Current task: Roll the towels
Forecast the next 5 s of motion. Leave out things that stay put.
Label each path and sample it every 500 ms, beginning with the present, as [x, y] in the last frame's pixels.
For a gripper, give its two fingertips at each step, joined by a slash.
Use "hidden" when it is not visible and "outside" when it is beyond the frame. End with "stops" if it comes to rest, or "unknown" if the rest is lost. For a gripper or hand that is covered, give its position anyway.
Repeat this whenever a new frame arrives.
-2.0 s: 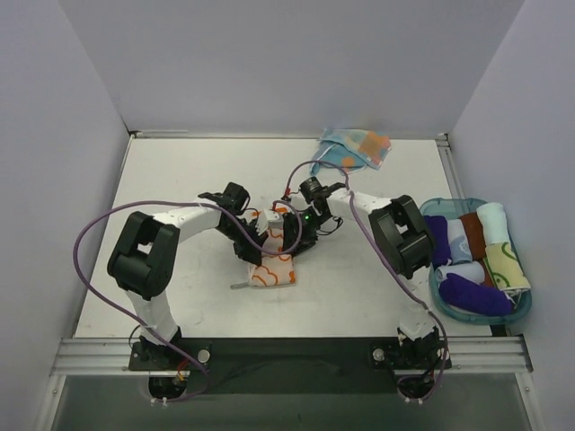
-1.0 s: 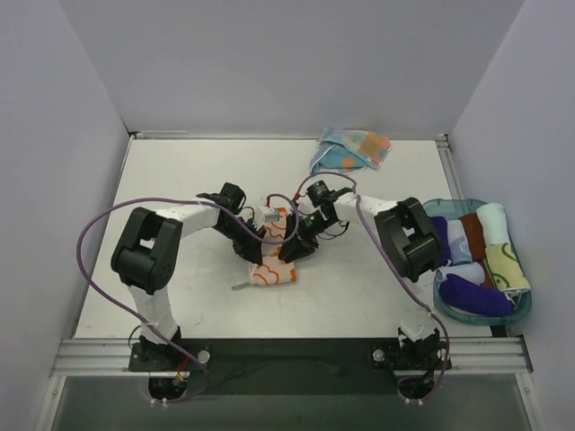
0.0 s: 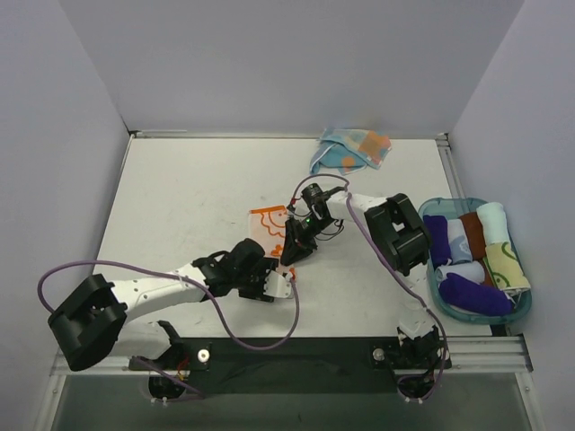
white towel with orange flowers: [271, 245] [272, 242] [272, 240] [272, 241] [271, 244] [270, 248] [270, 253] [274, 258] [277, 259] stops
robot's left gripper: [265, 267]/[262, 287] [266, 269]/[266, 272] [266, 267]/[266, 268] [264, 271]/[265, 272] [261, 277]/[261, 277] [259, 277]/[260, 277] [254, 270]/[255, 270] [220, 242]/[223, 245] [222, 247]/[226, 268] [270, 268]/[263, 287] [271, 276]/[269, 280]
robot's right gripper: [282, 262]/[286, 264] [285, 258]/[291, 260] [322, 232]/[332, 229] [310, 269]/[316, 255] [282, 283]/[285, 264] [275, 285]/[277, 269] [274, 282]/[275, 278] [280, 285]/[281, 283] stops

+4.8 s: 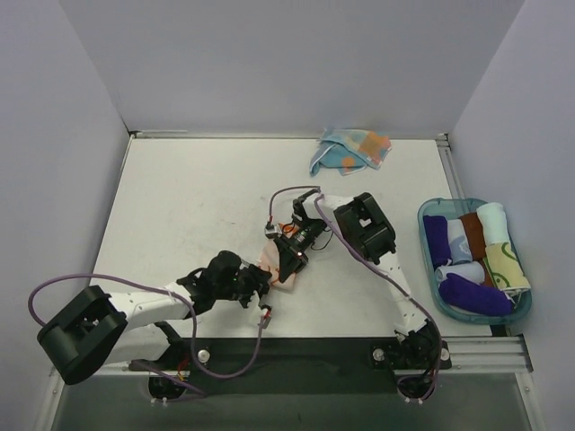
white towel with orange flowers: [279, 260] [279, 259] [279, 258] [278, 254] [278, 253] [278, 258] [278, 265] [277, 270] stops
robot's left gripper: [271, 275]/[266, 285] [272, 278]/[270, 281] [274, 279]/[273, 281] [276, 268]/[276, 269] [277, 263]/[277, 263] [277, 263]/[277, 263] [262, 253]/[263, 253] [213, 225]/[215, 228] [206, 238]/[215, 259] [261, 274]/[254, 301] [273, 266]/[266, 286]
robot's right gripper: [280, 282]/[282, 283] [280, 269]/[287, 273] [311, 231]/[321, 225] [334, 256]/[343, 241] [300, 281]/[303, 255] [286, 277]/[287, 260] [284, 274]/[285, 269] [284, 288]/[285, 285] [280, 286]/[282, 287] [278, 282]/[280, 283] [278, 280]/[280, 281]

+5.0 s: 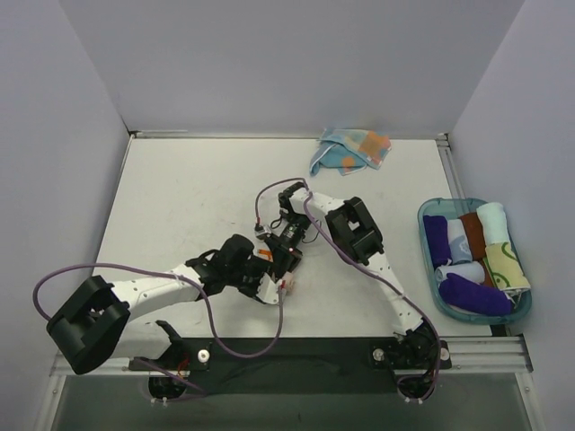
robot's left gripper: [272, 268]/[267, 285] [266, 278]/[264, 285] [268, 270]/[267, 276] [270, 268]/[270, 272] [269, 260]/[269, 261] [269, 260]/[269, 261] [268, 259]/[267, 260] [232, 233]/[232, 237] [220, 258]/[229, 255] [244, 262]/[254, 256] [254, 261]/[255, 259]
robot's right gripper: [278, 280]/[280, 281] [277, 270]/[283, 274] [290, 257]/[299, 259] [320, 235]/[330, 231] [315, 262]/[323, 244] [282, 279]/[282, 255] [279, 265]/[279, 257] [278, 267]/[278, 262] stops

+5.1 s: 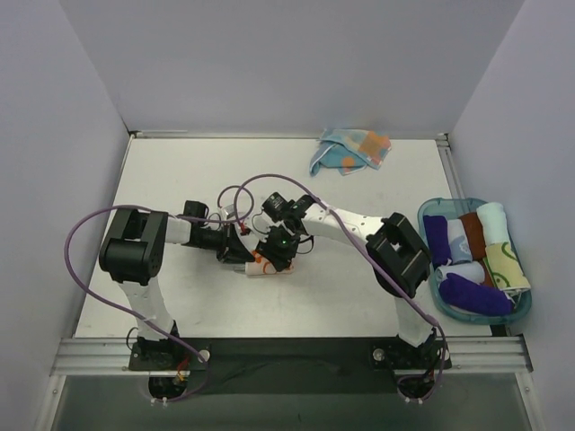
white towel with orange flowers: [270, 263] [270, 264] [269, 264] [269, 261] [318, 245] [402, 222] [463, 233] [474, 237] stops
robot's left gripper: [255, 260]/[255, 260] [255, 260]/[255, 260] [255, 260]/[255, 260] [253, 259]/[254, 258] [227, 237]/[237, 232] [226, 212]/[239, 217] [234, 209]/[247, 215] [234, 210]/[247, 216] [230, 210]/[243, 214] [228, 208]/[241, 212] [190, 169]/[211, 172]
robot's right gripper: [278, 270]/[281, 261] [279, 279]/[283, 258] [279, 277]/[280, 254] [277, 264]/[278, 258] [296, 262]/[299, 256] [391, 219]/[399, 217] [476, 246]/[485, 247] [479, 248]/[488, 249] [467, 249]/[492, 251] [457, 235]/[491, 239] [397, 184]/[427, 178]

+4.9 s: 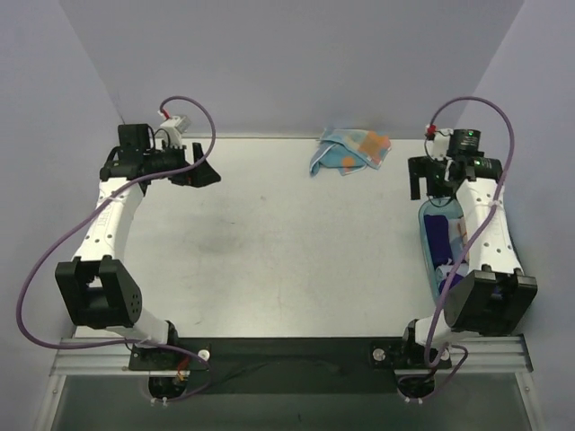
blue polka-dot towel: [350, 151] [350, 151] [350, 151] [350, 151] [350, 150] [298, 185] [251, 218] [237, 231] [223, 244] [225, 246] [257, 249]
robot's left gripper: [200, 173]/[220, 177] [179, 187]/[203, 193] [181, 198]/[204, 205] [180, 202]/[203, 207] [181, 203]/[204, 207] [166, 196]/[184, 191] [166, 199]/[183, 195] [164, 228]/[179, 222] [164, 245]/[179, 238] [175, 260]/[193, 258] [192, 265]/[202, 268]
robot's right gripper: [413, 196]/[445, 193] [340, 178]/[362, 162] [318, 182]/[337, 168] [305, 172]/[327, 163] [313, 168]/[315, 167] [282, 161]/[284, 161] [258, 182]/[280, 176] [258, 232]/[271, 221] [256, 259]/[266, 246] [278, 239]/[280, 238] [327, 250]/[329, 251]

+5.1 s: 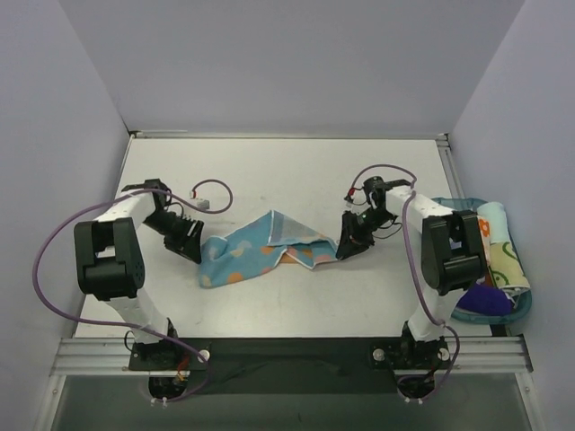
blue polka-dot towel: [264, 250] [266, 250] [266, 250] [266, 251] [268, 249] [274, 246] [288, 243] [294, 224] [286, 171] [308, 191] [320, 206]
robot's left gripper: [192, 258]/[201, 261] [199, 245]/[207, 249] [191, 239]/[202, 240] [191, 241]/[204, 241] [196, 242]/[207, 243] [203, 242]/[212, 245] [205, 242]/[205, 242] [200, 213]/[200, 213] [184, 152]/[184, 152] [189, 230]/[189, 230] [221, 222]/[226, 228]
robot's right gripper: [336, 256]/[340, 258] [314, 223]/[323, 218] [277, 245]/[288, 234] [272, 246]/[280, 240] [277, 233]/[279, 231] [302, 208]/[304, 207] [329, 202]/[331, 201] [346, 193]/[348, 192] [361, 138]/[364, 137] [357, 231]/[360, 227] [355, 227]/[361, 222]

